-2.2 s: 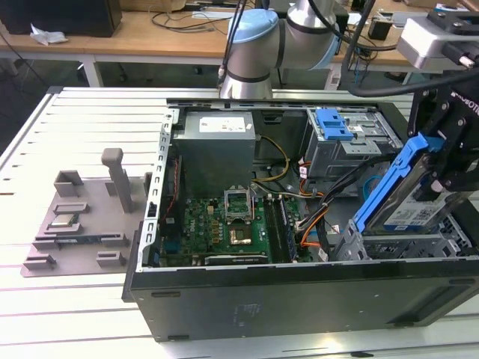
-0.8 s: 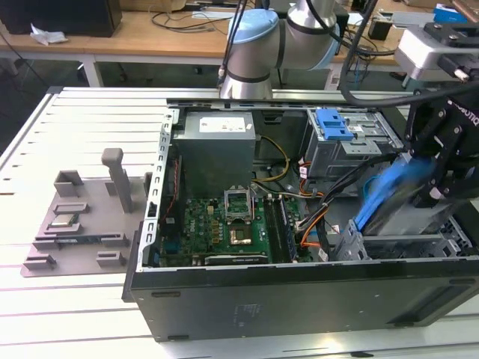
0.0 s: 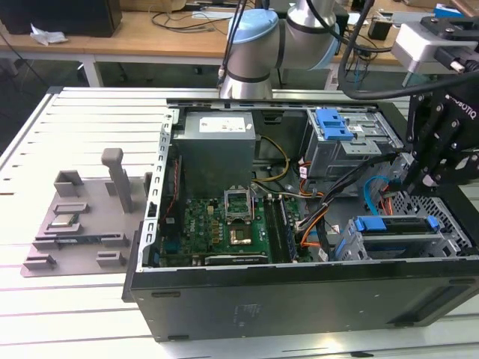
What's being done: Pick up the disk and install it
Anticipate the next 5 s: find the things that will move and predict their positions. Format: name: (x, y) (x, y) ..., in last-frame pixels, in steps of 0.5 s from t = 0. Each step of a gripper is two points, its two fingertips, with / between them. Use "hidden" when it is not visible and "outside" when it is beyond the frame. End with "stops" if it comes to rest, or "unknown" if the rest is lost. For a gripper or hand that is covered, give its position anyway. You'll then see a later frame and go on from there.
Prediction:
gripper: (403, 184)/(411, 196) (405, 195)/(405, 195) (408, 202)/(408, 202) (410, 203)/(410, 203) (410, 203)/(410, 203) (409, 202)/(410, 204) (406, 196)/(414, 209) (406, 184)/(413, 196) (401, 176)/(408, 187) (398, 178)/(405, 189) (395, 183)/(402, 194)

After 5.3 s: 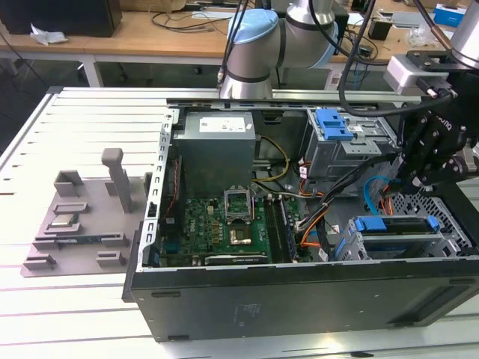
red and orange power cable: (387, 202) (387, 202) (388, 203) (389, 203) (393, 205) (395, 206) (398, 207) stops
gripper: (395, 183)/(401, 194) (397, 187)/(399, 190) (399, 190)/(401, 194) (402, 196)/(405, 200) (406, 203)/(408, 207) (407, 206)/(409, 211) (411, 210)/(413, 215) stops

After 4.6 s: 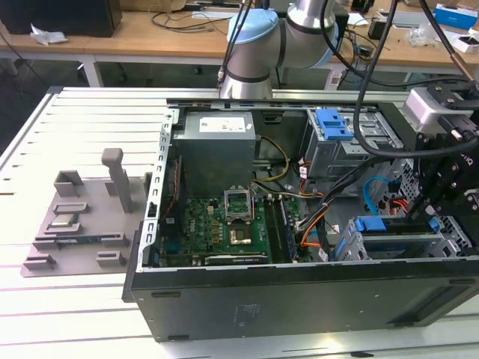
gripper: (410, 215)/(413, 219) (411, 214)/(413, 218) (410, 214)/(413, 218) (409, 216)/(411, 220) (408, 216)/(411, 222) (422, 196)/(424, 200) (429, 189)/(429, 189) (429, 189)/(430, 189) (429, 188)/(430, 190) (423, 182)/(431, 195) (409, 182)/(416, 194)

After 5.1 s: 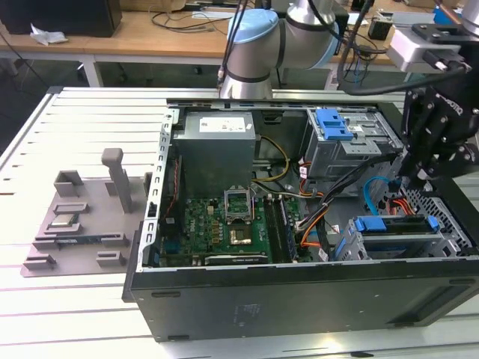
blue SATA cable: (376, 191) (376, 191) (376, 191) (376, 191) (377, 194) (378, 197) (378, 198) (379, 199) stops
gripper: (400, 178)/(407, 190) (389, 176)/(396, 187) (383, 178)/(390, 190) (385, 183)/(387, 186) (388, 189)/(390, 192) (389, 199)/(391, 202) (391, 202)/(393, 206) (390, 207)/(392, 210) (391, 210)/(393, 214) (394, 214)/(396, 218) (397, 214)/(399, 218)

